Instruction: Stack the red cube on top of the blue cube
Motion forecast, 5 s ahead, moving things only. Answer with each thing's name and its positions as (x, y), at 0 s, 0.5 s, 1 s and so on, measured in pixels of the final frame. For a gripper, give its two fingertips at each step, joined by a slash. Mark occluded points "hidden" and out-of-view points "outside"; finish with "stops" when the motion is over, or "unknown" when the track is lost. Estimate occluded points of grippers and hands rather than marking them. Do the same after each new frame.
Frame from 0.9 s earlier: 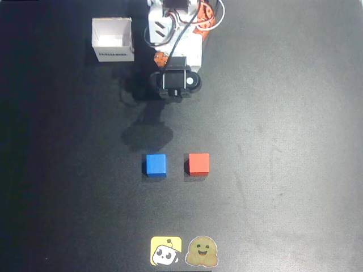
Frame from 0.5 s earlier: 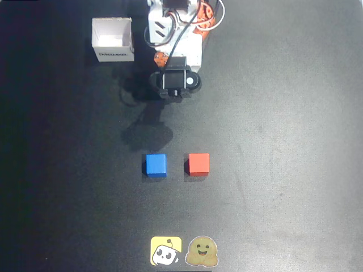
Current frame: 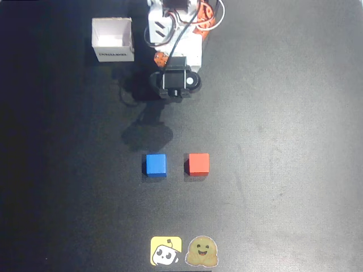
orange and white gripper: (175, 96)/(178, 96) (175, 96)/(178, 96) (175, 96)/(179, 96) (179, 119)/(190, 119) (182, 141)/(202, 141) (185, 156)/(209, 155) (187, 160)/(209, 158) (189, 163)/(209, 161) (180, 159)/(200, 158) (158, 151)/(178, 152) (147, 149)/(168, 151)

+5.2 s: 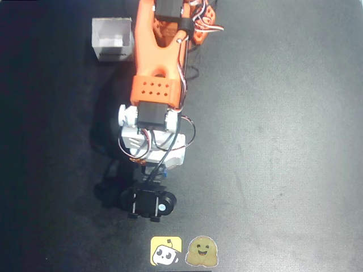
orange and white gripper: (145, 149)/(166, 151) (144, 155)/(165, 158) (145, 159)/(166, 162) (144, 158)/(166, 160) (139, 156)/(165, 160) (136, 154)/(164, 158) (142, 149)/(165, 152) (159, 136)/(170, 138) (172, 115)/(176, 116) (171, 107)/(175, 108) (171, 103)/(175, 104)

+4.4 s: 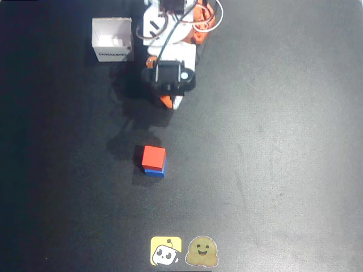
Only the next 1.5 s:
orange and white gripper: (171, 108)/(175, 109) (171, 104)/(175, 105) (171, 100)/(175, 100) (171, 96)/(175, 96)

